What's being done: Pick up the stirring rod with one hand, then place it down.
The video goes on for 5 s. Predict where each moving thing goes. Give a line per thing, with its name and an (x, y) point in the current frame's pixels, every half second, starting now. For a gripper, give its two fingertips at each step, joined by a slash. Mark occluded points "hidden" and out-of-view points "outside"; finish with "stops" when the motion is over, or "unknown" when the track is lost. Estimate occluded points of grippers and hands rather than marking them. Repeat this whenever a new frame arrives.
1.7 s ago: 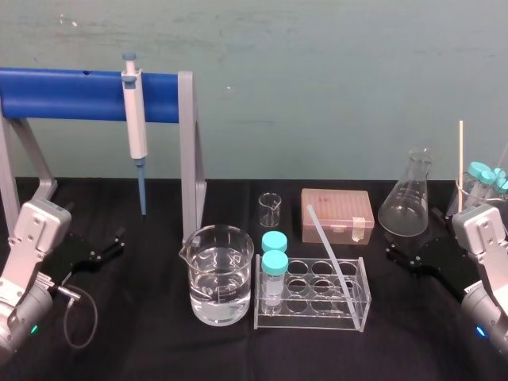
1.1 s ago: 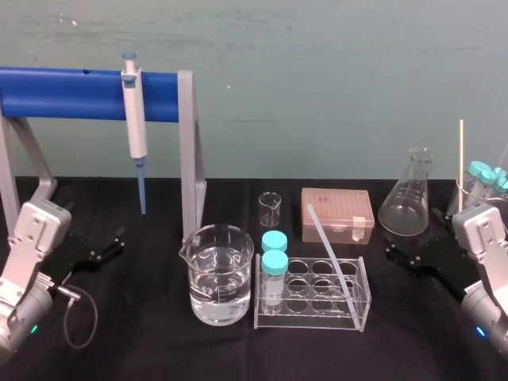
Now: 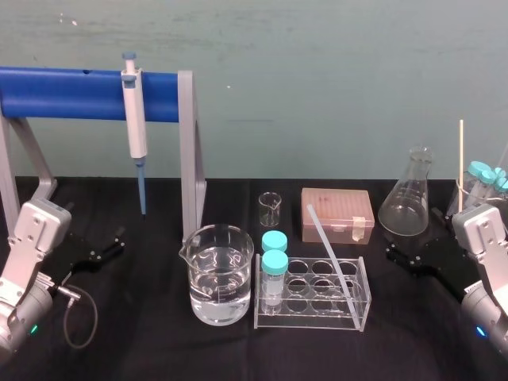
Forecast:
translucent white stirring rod: (334, 267) (334, 267) (334, 267) (334, 267) (334, 267) (334, 266) (335, 266) (335, 263) (336, 250) (343, 236) (356, 223)
robot's right gripper: (384, 233)/(428, 211) (383, 220)/(424, 200) (349, 254)/(384, 226) (313, 253)/(345, 223) (300, 250)/(334, 223) (299, 250)/(334, 225) (305, 244)/(327, 228) (315, 239)/(321, 235) (320, 231)/(323, 228) (340, 215)/(343, 213) (354, 200)/(358, 198)

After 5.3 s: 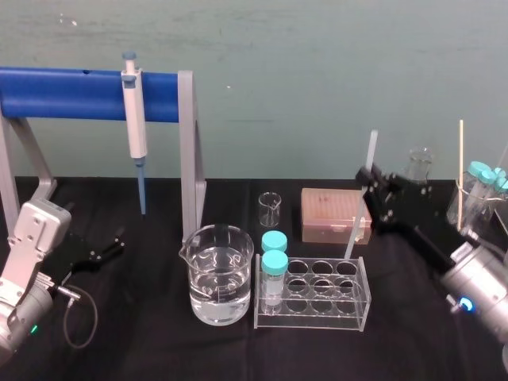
translucent white stirring rod: (361, 194) (375, 149) (375, 154) (375, 159) (371, 162) (368, 167) (367, 171) (365, 174) (364, 176) (364, 178) (363, 185)
robot's right gripper: (358, 168)/(362, 166) (373, 120)/(377, 118) (374, 125)/(378, 123) (373, 130)/(377, 128) (368, 134)/(372, 132) (365, 139)/(368, 136) (362, 145)/(365, 142) (359, 148)/(363, 146) (359, 150)/(362, 148) stops

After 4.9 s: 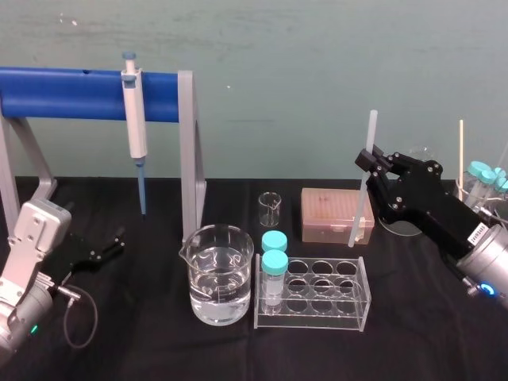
translucent white stirring rod: (364, 179) (362, 208) (357, 225) (351, 237) (347, 248) (344, 255) (339, 261) (334, 266) stops
robot's right gripper: (358, 152)/(361, 149) (358, 180)/(361, 177) (350, 202)/(353, 199) (342, 215)/(345, 212) (337, 225)/(340, 222) (332, 233)/(335, 230) (331, 234)/(336, 230) (321, 238)/(340, 221) (353, 208)/(395, 189) (366, 239)/(408, 226) (366, 237)/(408, 224)

